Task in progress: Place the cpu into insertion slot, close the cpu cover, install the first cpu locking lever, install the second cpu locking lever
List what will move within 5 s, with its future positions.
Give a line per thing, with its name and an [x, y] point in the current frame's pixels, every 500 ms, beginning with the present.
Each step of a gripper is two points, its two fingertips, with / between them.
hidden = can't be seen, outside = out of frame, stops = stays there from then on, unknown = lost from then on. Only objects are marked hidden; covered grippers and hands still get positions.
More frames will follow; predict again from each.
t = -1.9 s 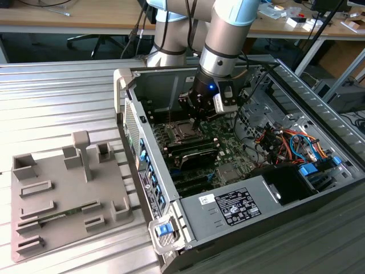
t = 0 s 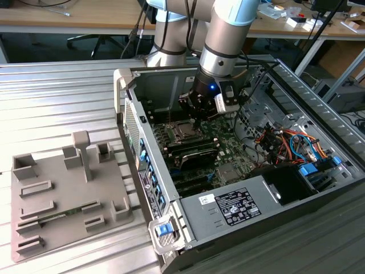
gripper: [197, 126]/[197, 126] [198, 126]/[197, 126] [198, 126]/[198, 126] [197, 124]/[196, 124] [195, 120]/[194, 120] stops

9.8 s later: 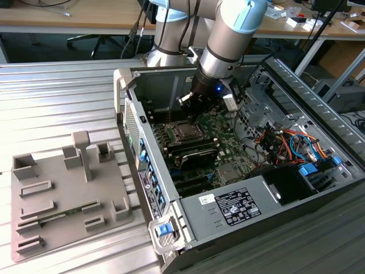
gripper: [192, 119]/[192, 119] [192, 118]/[192, 118] [192, 118]/[192, 118] [191, 118]/[191, 118] [189, 119]/[189, 119] [187, 119]/[187, 119] [186, 119]/[186, 120] [185, 120]/[184, 120] stops

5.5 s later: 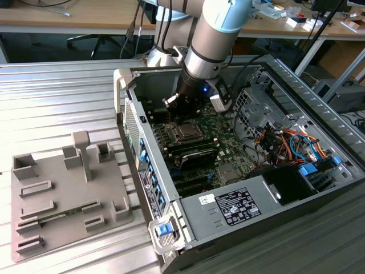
gripper: [181, 120]/[180, 120] [180, 118]/[180, 118] [178, 118]/[178, 118] [175, 119]/[175, 119] [172, 119]/[172, 119] [171, 117]/[171, 117] [171, 116]/[171, 116] [172, 115]/[172, 115] [174, 115]/[174, 115] stops

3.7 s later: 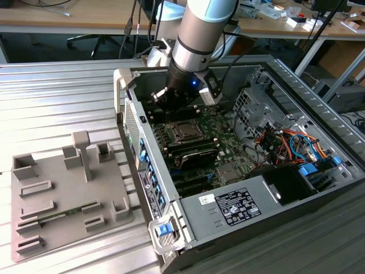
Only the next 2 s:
metal cpu locking lever: [171, 113] [173, 114] [175, 115] [177, 115] [179, 116]

